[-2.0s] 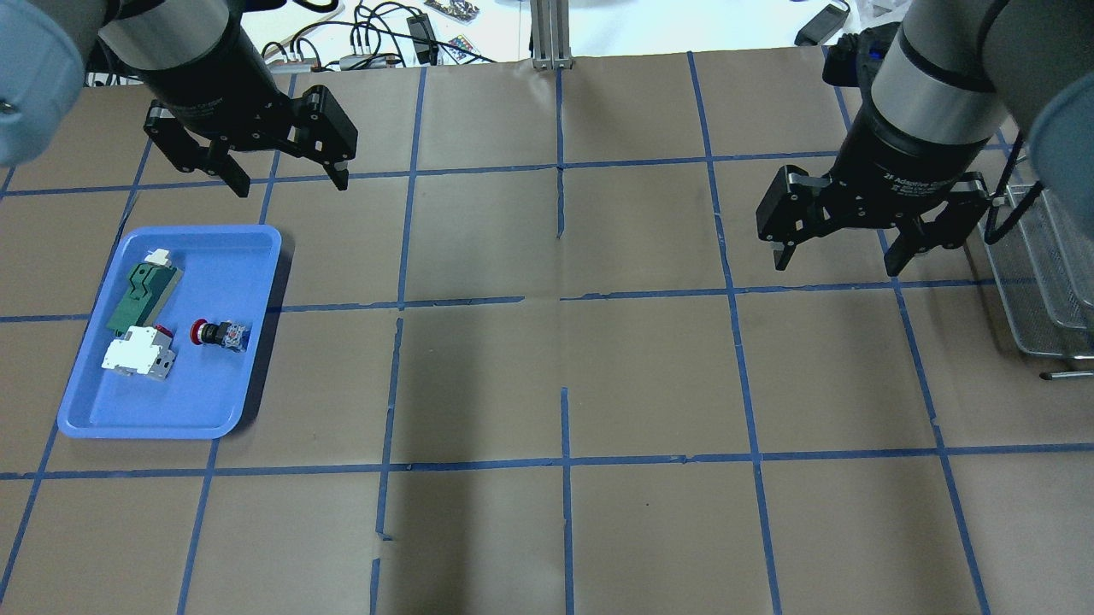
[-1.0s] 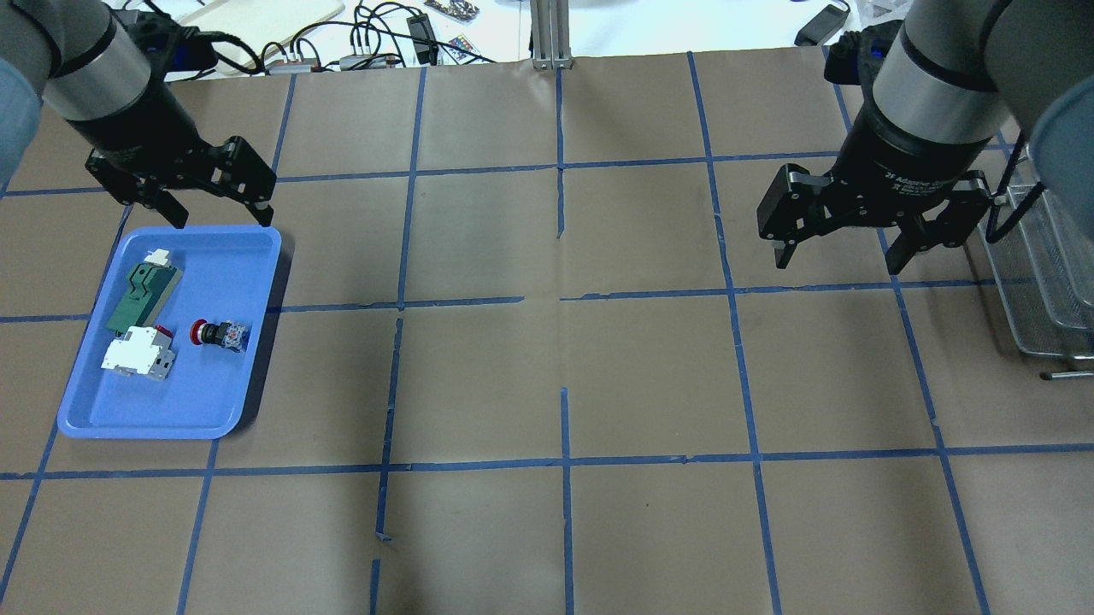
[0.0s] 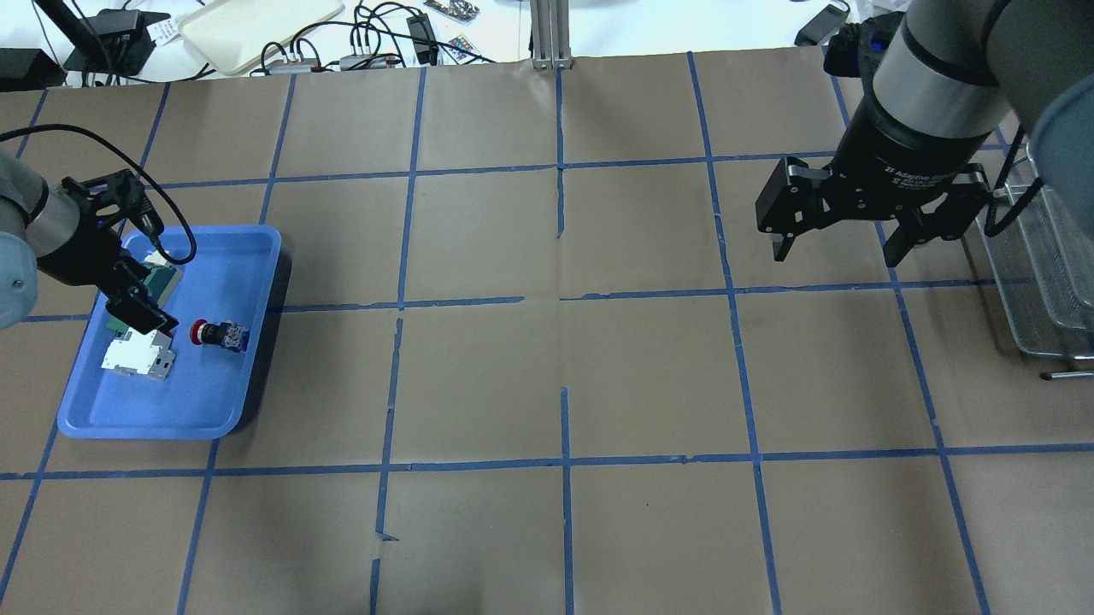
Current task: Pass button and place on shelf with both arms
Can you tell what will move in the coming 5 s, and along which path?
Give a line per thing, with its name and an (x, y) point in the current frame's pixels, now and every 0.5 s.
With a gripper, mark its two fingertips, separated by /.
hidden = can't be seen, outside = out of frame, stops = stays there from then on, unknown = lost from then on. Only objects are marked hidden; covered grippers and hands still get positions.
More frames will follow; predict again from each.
red-capped push button: (219, 335) (219, 335) (219, 335) (219, 335) (219, 335) (220, 307) (258, 237) (336, 170) (448, 166) (526, 181) (541, 184)
robot's left gripper: (149, 278)/(176, 323) (186, 279)/(171, 335) (211, 291)/(186, 343) (224, 307)/(202, 359) (224, 318)/(211, 354) (220, 305)/(213, 324) (258, 236)/(253, 255) (329, 176)/(326, 197) (436, 176)/(437, 198) (514, 192)/(516, 217) (529, 193)/(531, 220)
robot's right gripper: (783, 254)/(884, 259) (770, 243)/(865, 236) (759, 240)/(845, 220) (736, 248)/(791, 210) (748, 258)/(775, 212) (731, 248)/(748, 191) (715, 247)/(728, 185) (711, 251)/(722, 189) (704, 230)/(717, 166) (701, 223)/(715, 160) (686, 212)/(696, 143)

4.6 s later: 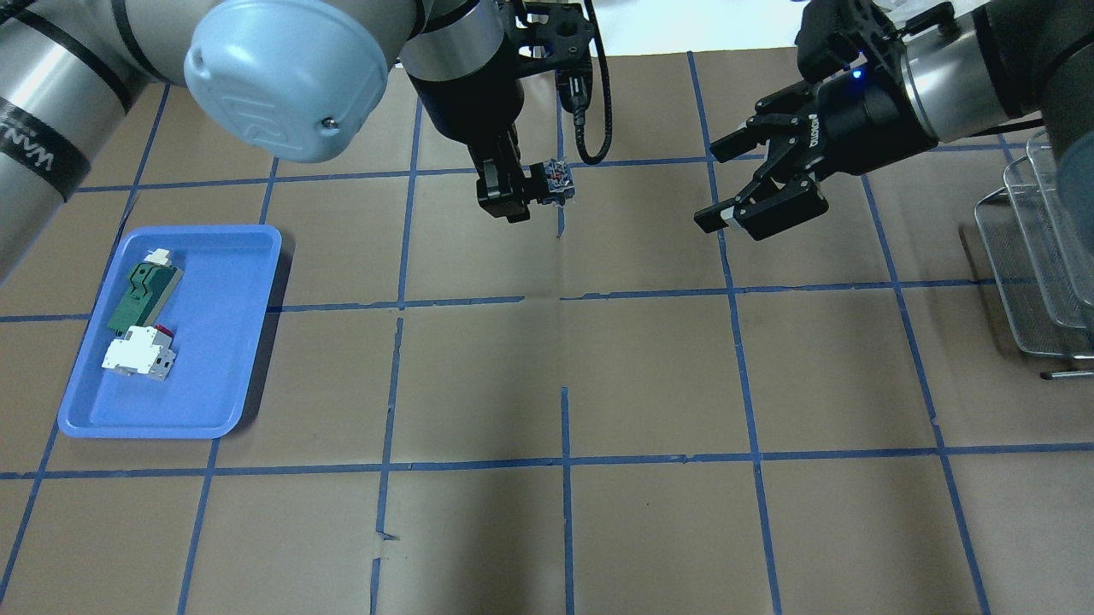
red-capped push button: (537, 183) (542, 184) (547, 184) (546, 183) (545, 182) (545, 181) (545, 181) (545, 183) (544, 186) (544, 188) (553, 199)
robot's left gripper: (518, 193)/(521, 219) (529, 193)/(531, 220) (528, 194)/(531, 220) (528, 193)/(530, 220) (526, 192)/(528, 218) (526, 191)/(529, 218) (526, 191)/(529, 218) (525, 194)/(528, 221) (524, 195)/(527, 222) (524, 193)/(526, 222) (517, 164)/(524, 237)
robot's right gripper: (699, 221)/(713, 158) (684, 211)/(693, 140) (648, 206)/(652, 128) (606, 223)/(607, 150) (583, 232)/(582, 160) (568, 240)/(567, 168) (562, 229)/(561, 157) (560, 230)/(560, 161) (551, 218)/(552, 175) stops

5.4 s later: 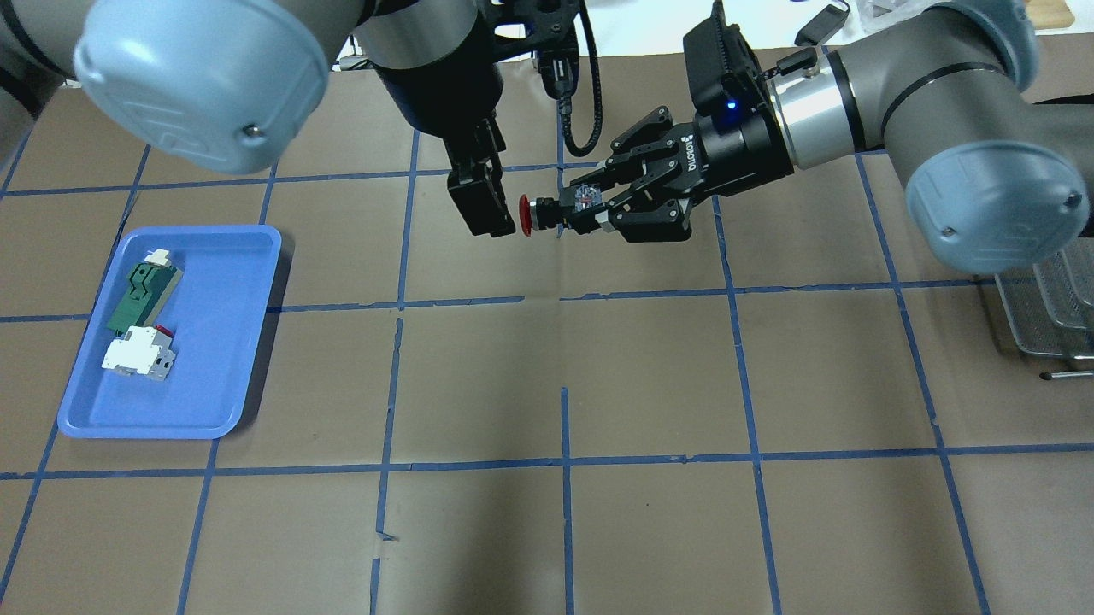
red-capped push button: (562, 210) (691, 184) (901, 171) (1046, 191) hidden hidden hidden hidden hidden hidden hidden
robot's left gripper: (494, 156)/(503, 230) (373, 135)/(403, 196) (295, 112)/(369, 136) (269, 103)/(356, 106) (269, 96)/(355, 97) (268, 94)/(354, 96) (267, 93)/(354, 94) (266, 92)/(353, 94) (261, 91)/(347, 92) stops
robot's right gripper: (577, 225)/(578, 195) (702, 189)/(707, 163) (909, 177)/(920, 152) (1092, 198)/outside outside outside outside outside outside outside (942, 218)/(1032, 208)

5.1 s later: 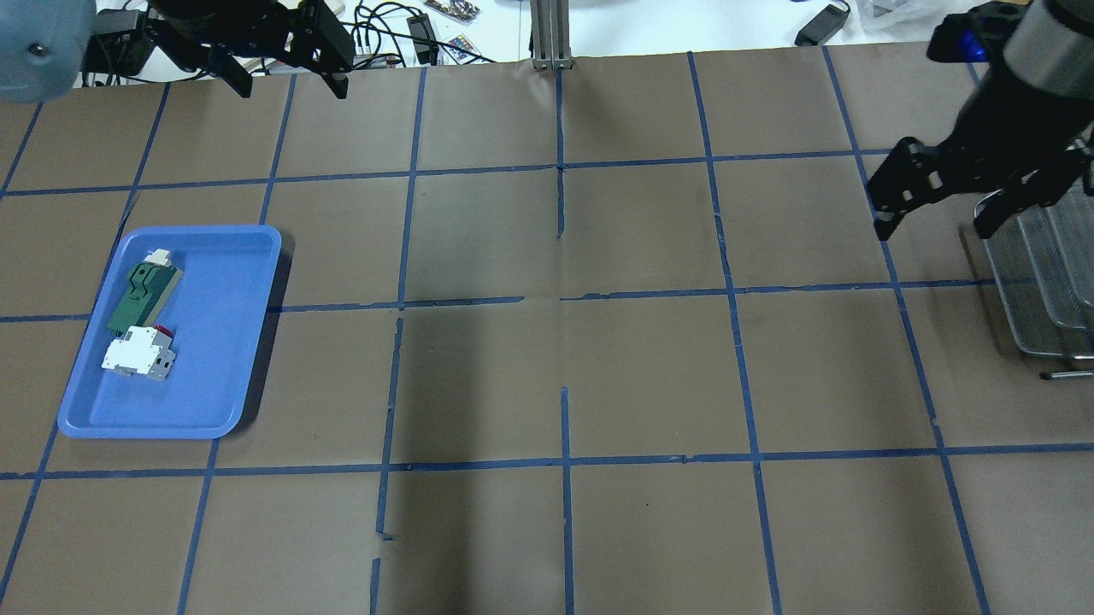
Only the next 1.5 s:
robot's right gripper: (886, 233)/(979, 231) (765, 269)/(860, 271) (776, 270)/(874, 274) (791, 274)/(890, 281)

